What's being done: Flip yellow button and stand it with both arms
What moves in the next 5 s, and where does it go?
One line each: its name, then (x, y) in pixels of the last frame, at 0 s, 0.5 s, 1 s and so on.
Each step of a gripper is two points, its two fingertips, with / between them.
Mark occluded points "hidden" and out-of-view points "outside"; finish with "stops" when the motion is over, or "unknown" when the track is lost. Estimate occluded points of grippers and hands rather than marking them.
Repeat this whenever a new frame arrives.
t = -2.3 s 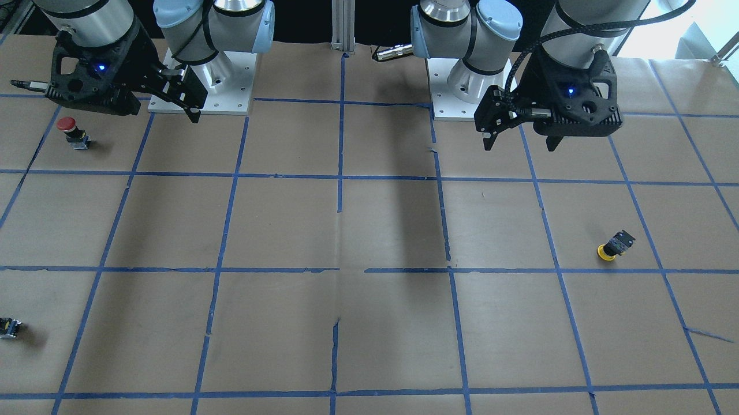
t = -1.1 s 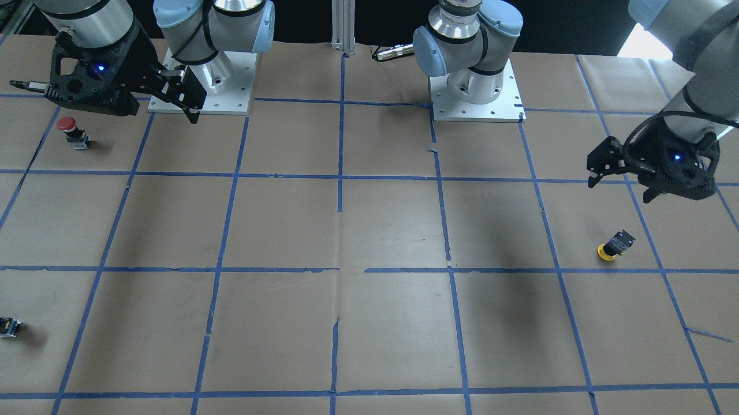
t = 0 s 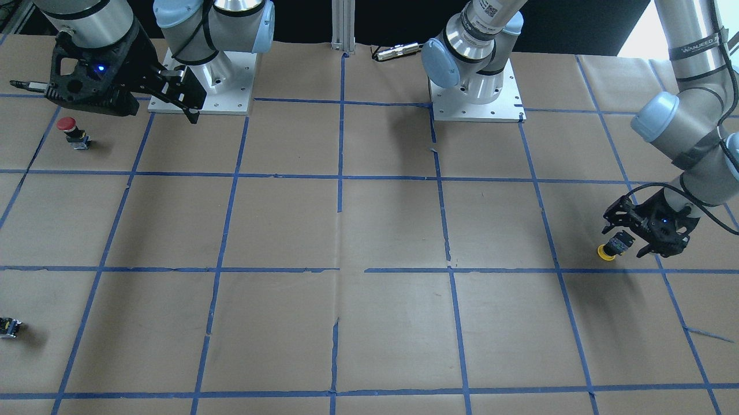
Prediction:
yellow push button: (615, 246) (615, 246) (574, 252) (490, 212) (395, 157) (341, 123) (314, 107) (313, 105) stops
robot's left gripper: (635, 253)/(605, 232) (630, 251)/(614, 240) (587, 257)/(571, 245) (487, 212)/(476, 197) (406, 161)/(400, 142) (342, 125)/(340, 101) (322, 113)/(322, 89) stops
robot's right gripper: (193, 118)/(138, 110) (193, 119)/(138, 111) (190, 124)/(135, 116) (182, 144)/(127, 135) (215, 174)/(175, 159) (247, 177)/(232, 150) (273, 138)/(268, 108) (280, 129)/(276, 99) (285, 123)/(281, 89) (295, 112)/(290, 79) (298, 114)/(293, 84)

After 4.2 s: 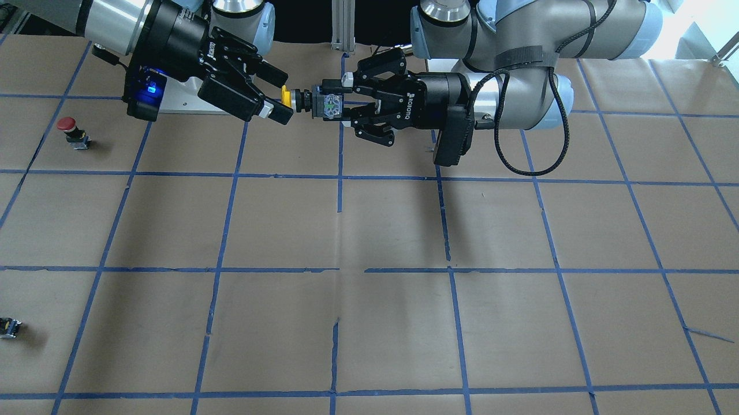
yellow push button: (312, 103) (312, 101) (312, 100) (309, 99) (306, 98) (265, 118) (225, 138) (167, 157) (104, 175) (43, 202) (39, 218)
robot's left gripper: (321, 111)/(321, 87) (321, 111)/(321, 86) (321, 109)/(321, 84) (321, 109)/(321, 84) (323, 112)/(323, 79) (335, 124)/(335, 68) (350, 135)/(342, 85) (396, 162)/(370, 127) (479, 188)/(436, 171) (531, 173)/(476, 169) (533, 166)/(477, 164)
robot's right gripper: (289, 116)/(285, 82) (297, 113)/(292, 80) (301, 111)/(297, 89) (301, 107)/(299, 93) (298, 108)/(296, 93) (286, 115)/(285, 100) (220, 145)/(219, 133) (154, 161)/(143, 156) (105, 176)/(86, 181) (43, 202)/(21, 214) (18, 220)/outside

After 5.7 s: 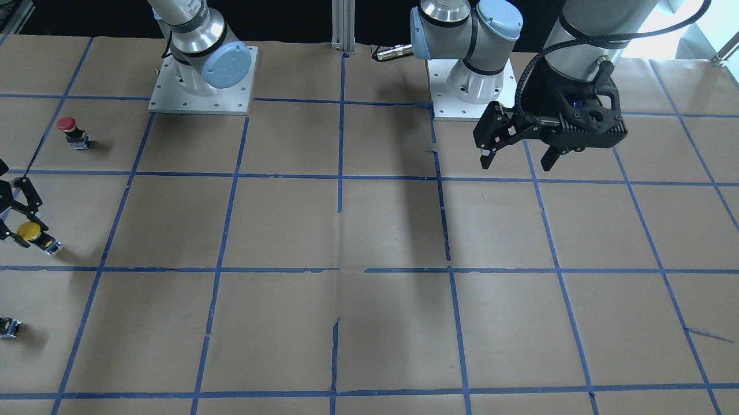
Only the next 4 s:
robot's right gripper: (44, 231)/(28, 245) (45, 221)/(28, 235) (45, 216)/(29, 230) (47, 205)/(10, 233) (20, 203)/outside (53, 186)/outside (128, 157)/(77, 155) (193, 135)/(140, 127) (193, 128)/(141, 117)

